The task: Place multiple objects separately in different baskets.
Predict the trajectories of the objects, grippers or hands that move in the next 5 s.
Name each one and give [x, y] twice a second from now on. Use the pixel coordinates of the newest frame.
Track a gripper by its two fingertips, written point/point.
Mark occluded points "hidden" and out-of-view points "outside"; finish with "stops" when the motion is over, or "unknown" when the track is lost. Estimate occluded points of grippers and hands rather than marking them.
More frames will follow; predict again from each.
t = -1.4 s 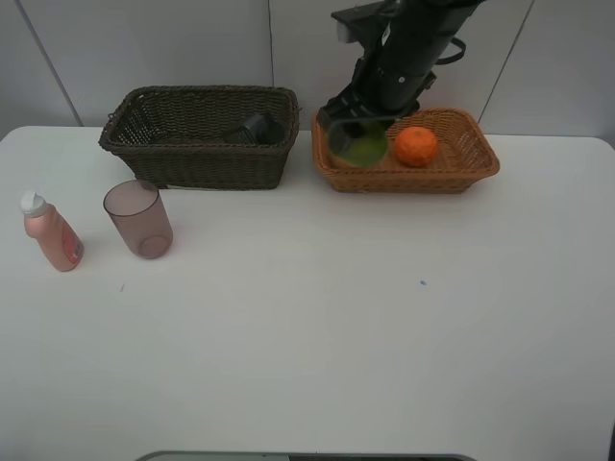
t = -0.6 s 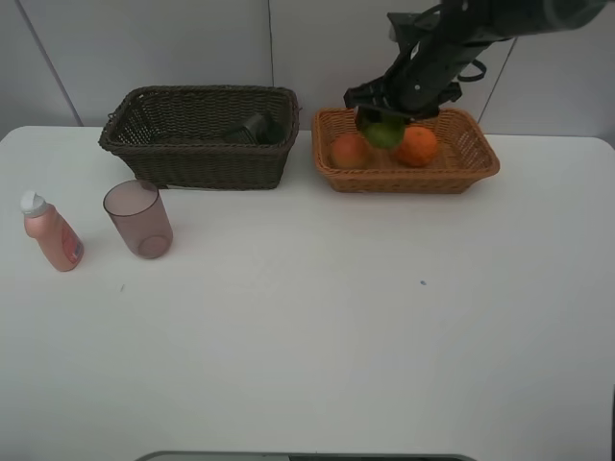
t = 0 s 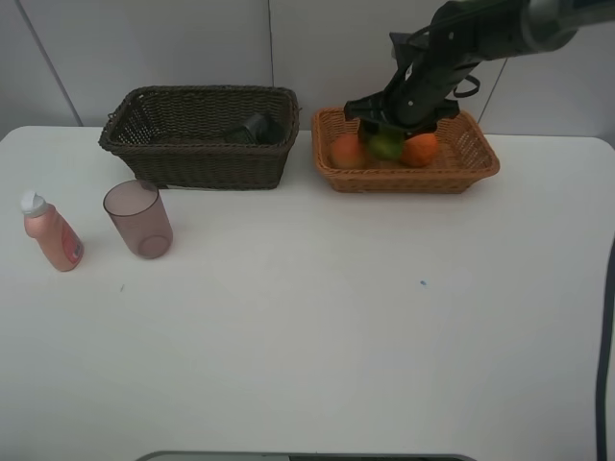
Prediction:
right gripper: [363, 141]/[409, 140] [427, 134]/[474, 127] [492, 128]/[538, 115] [528, 124]/[575, 108] outside outside outside outside outside outside outside

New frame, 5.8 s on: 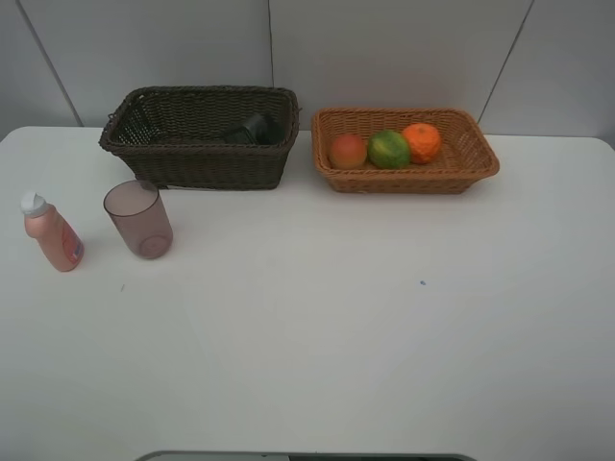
left gripper: outside outside [4, 174]/[0, 181] [4, 179]/[0, 185] [8, 179]/[0, 186] [14, 176]/[0, 182] [24, 181]/[0, 188] [43, 199]/[0, 206] [72, 209]/[0, 215] [93, 228]/[23, 234] [91, 235]/[32, 240]

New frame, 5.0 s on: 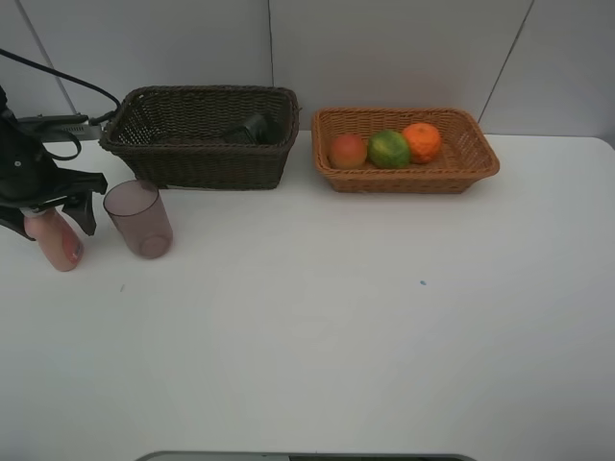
pink bottle with white cap: [53, 233] [55, 233] [57, 233] [63, 153] [99, 85] [132, 88] [150, 104] [168, 121] [188, 143] [193, 149] [193, 149]
left gripper: [91, 235]/[32, 240] [84, 234]/[33, 235] [78, 233]/[34, 231] [84, 152]/[38, 147] [118, 83]/[74, 78] [148, 84]/[111, 82] [166, 101]/[132, 100] [183, 118]/[153, 118] [191, 108]/[141, 111] [183, 107]/[123, 109] [149, 165]/[73, 153]

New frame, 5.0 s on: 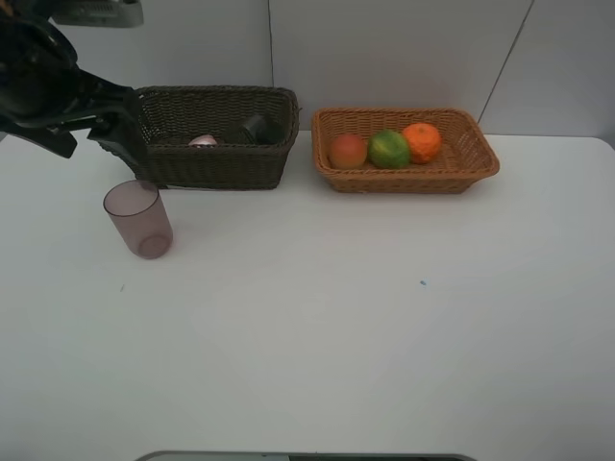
translucent mauve cup: [139, 219] [139, 219] [139, 219] [139, 219] [139, 219] [139, 220] [139, 222] [135, 207] [131, 158] [129, 66] [142, 94]
left gripper: [145, 171]/[68, 158] [155, 201]/[89, 186] [167, 220]/[107, 202] [179, 236]/[124, 214] [183, 246]/[133, 222] [175, 245]/[139, 226] [161, 237]/[153, 230] [159, 223]/[150, 216] [157, 173]/[149, 167] [160, 78]/[151, 74] [169, 100]/[161, 97]

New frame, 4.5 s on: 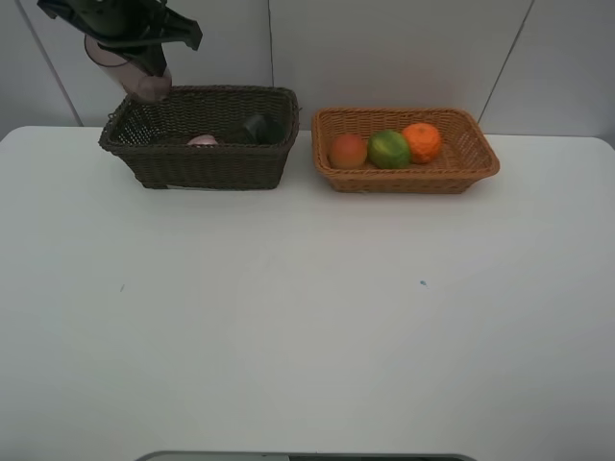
translucent mauve cup: [129, 64] [141, 93] [153, 112] [157, 120] stops
left gripper: [160, 77]/[151, 73] [169, 100]/[160, 96] [178, 117]/[169, 114] [199, 120]/[153, 119] [194, 106]/[139, 107] outside outside outside outside outside outside

